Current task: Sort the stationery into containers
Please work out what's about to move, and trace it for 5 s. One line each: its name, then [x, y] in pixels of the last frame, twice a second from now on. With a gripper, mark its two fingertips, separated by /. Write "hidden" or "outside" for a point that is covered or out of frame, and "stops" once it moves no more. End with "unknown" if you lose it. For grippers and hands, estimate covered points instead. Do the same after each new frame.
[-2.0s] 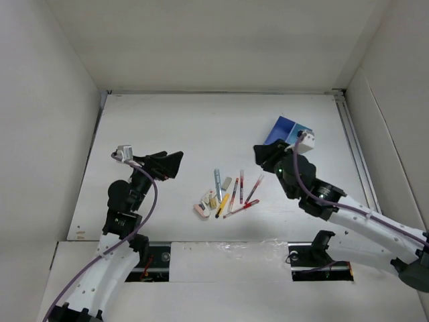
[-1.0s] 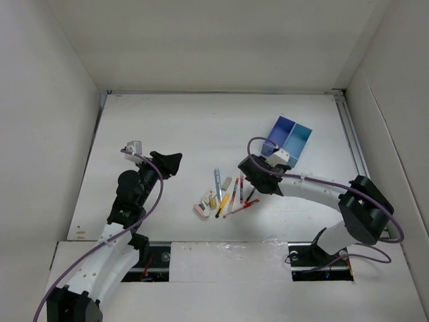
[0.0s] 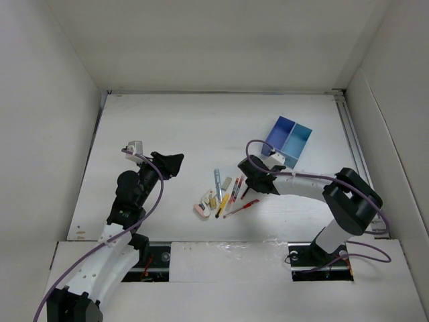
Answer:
red pen with dark barrel: [252, 185] [272, 168] [305, 135] [298, 135] [286, 129] hidden [276, 134] [276, 134] [276, 134] [276, 134] hidden
clear pen with red cap: [241, 209] [241, 209] [241, 209] [241, 209] [241, 209] [241, 209] [241, 209] [242, 209] [245, 210] [255, 201] [271, 150]
right gripper: [252, 181]/[256, 184] [271, 164]/[275, 167] [303, 133]/[307, 136] [297, 132]/[301, 135] [284, 127]/[289, 130] [268, 143]/[278, 151] [245, 197]/[255, 204] [243, 203]/[250, 208] [247, 204]/[251, 206] [255, 196]/[259, 198] [271, 145]/[275, 148]

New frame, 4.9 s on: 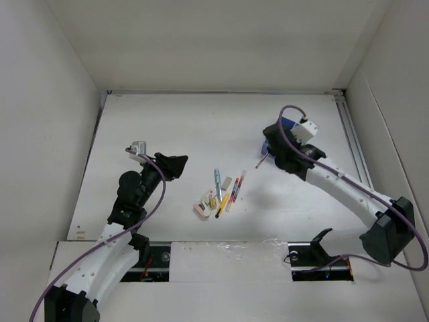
clear pen with red cap: [268, 154] [282, 131] [282, 130] [283, 134] [284, 137] stops
red pen with clear cap: [239, 187] [239, 187] [239, 187] [239, 187] [239, 187] [242, 177] [244, 173] [246, 172] [247, 173] [253, 162] [287, 131]
right gripper: [269, 148]/[273, 151] [281, 129]/[285, 131] [272, 133]/[279, 136] [252, 153]/[262, 158] [232, 173]/[245, 179] [238, 171]/[247, 174] [242, 170]/[247, 172] [244, 172]/[248, 174] [245, 172]/[249, 174] [252, 158]/[256, 160] [286, 127]/[290, 130]

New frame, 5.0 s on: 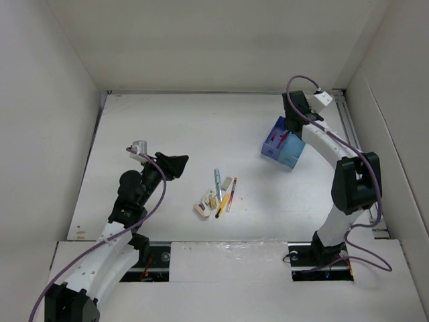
red pen with clear cap: [288, 130] [282, 131] [279, 132] [278, 136] [278, 138] [278, 139] [278, 139] [278, 139] [278, 139] [278, 139] hidden
orange-red pen: [232, 195] [232, 195] [232, 195] [232, 195] [232, 195] [232, 195] [231, 195] [231, 195] [233, 193] [241, 189] [257, 174]
right gripper: [288, 126]/[292, 129] [282, 126]/[286, 129] [278, 126]/[284, 129] [274, 127]/[284, 131] [248, 155]/[260, 161] [227, 179]/[240, 185] [228, 183]/[239, 187] [230, 186]/[236, 188] [233, 186]/[237, 187] [241, 180]/[246, 181] [260, 163]/[264, 164]

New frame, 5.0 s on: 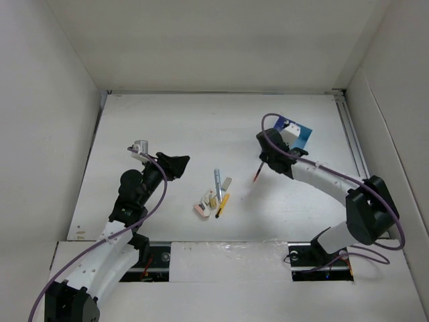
orange-red pen: [258, 173] [278, 149] [282, 142] [283, 139] [284, 135] stops
right gripper: [261, 162]/[265, 163] [285, 135]/[289, 138] [290, 128]/[294, 131] [290, 124]/[294, 127] [290, 121]/[294, 123] [284, 121]/[290, 124] [269, 130]/[279, 135] [216, 162]/[228, 166] [213, 167]/[225, 170] [211, 171]/[223, 173] [217, 176]/[223, 176]

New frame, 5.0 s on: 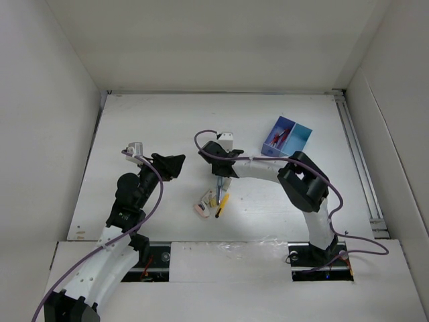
right gripper: [217, 176]/[223, 176] [226, 158]/[231, 160] [302, 118]/[305, 122] [294, 133]/[298, 137] [285, 134]/[293, 140] [232, 159]/[244, 163] [212, 173]/[226, 176] [213, 175]/[225, 177] [216, 181]/[224, 182] stops

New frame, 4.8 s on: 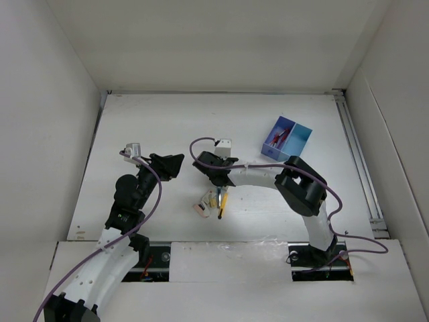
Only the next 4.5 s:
light blue utility knife: [219, 191] [221, 190] [223, 187] [255, 165] [287, 143] [298, 135] [297, 135] [298, 139] stops
right gripper: [217, 185]/[223, 186] [218, 181]/[224, 182] [221, 175]/[226, 175] [255, 155]/[260, 157] [289, 136]/[294, 139] [301, 127]/[305, 131] [295, 125]/[304, 131] [283, 131]/[294, 138] [250, 162]/[262, 167] [220, 190]/[234, 194]

